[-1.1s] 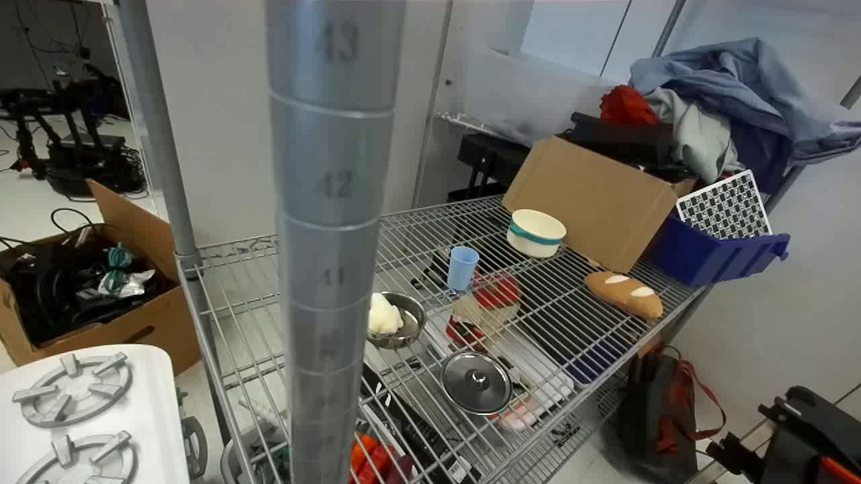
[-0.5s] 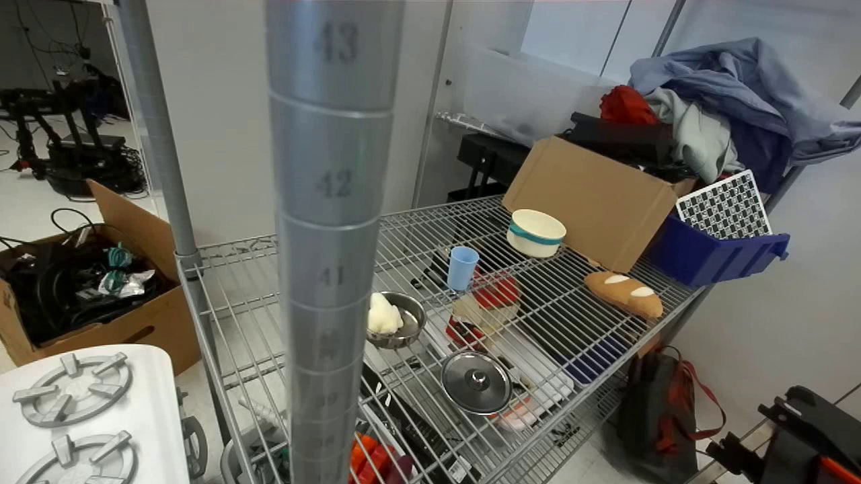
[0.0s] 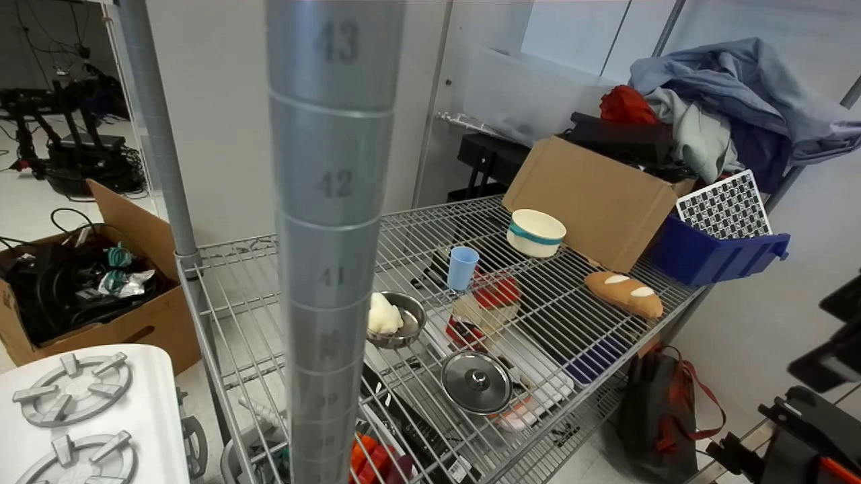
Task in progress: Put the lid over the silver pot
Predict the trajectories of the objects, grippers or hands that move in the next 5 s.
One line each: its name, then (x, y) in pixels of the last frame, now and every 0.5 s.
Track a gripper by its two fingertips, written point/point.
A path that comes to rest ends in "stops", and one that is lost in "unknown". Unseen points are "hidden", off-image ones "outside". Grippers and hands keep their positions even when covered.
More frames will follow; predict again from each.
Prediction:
silver pot lid with knob: (476, 382) (476, 382) (474, 379) (457, 369) (439, 365) (435, 366) (432, 366) (414, 341) (409, 326) (405, 312) (400, 302)
gripper: (837, 311)/(810, 373) (679, 313)/(641, 355) (565, 345)/(520, 376) (481, 355)/(432, 380) (466, 353)/(431, 370) (465, 355)/(431, 373) (460, 353)/(426, 373) (444, 326)/(406, 348) (462, 310)/(428, 327) (448, 299)/(414, 314) (434, 294)/(399, 308)

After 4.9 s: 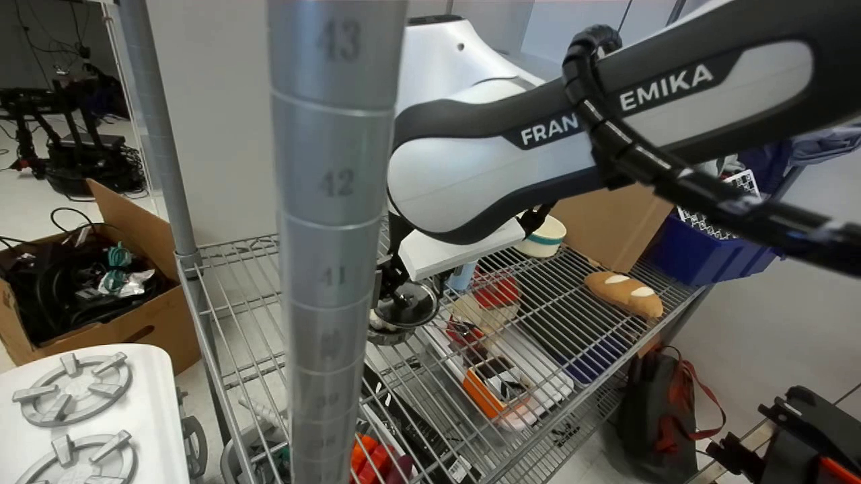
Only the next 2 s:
silver pot lid with knob: (402, 301) (392, 306) (386, 312) stops
gripper: (436, 293)/(401, 308) (428, 298)/(393, 312) (415, 296)/(379, 310) (427, 288)/(375, 309) (418, 276)/(361, 297)

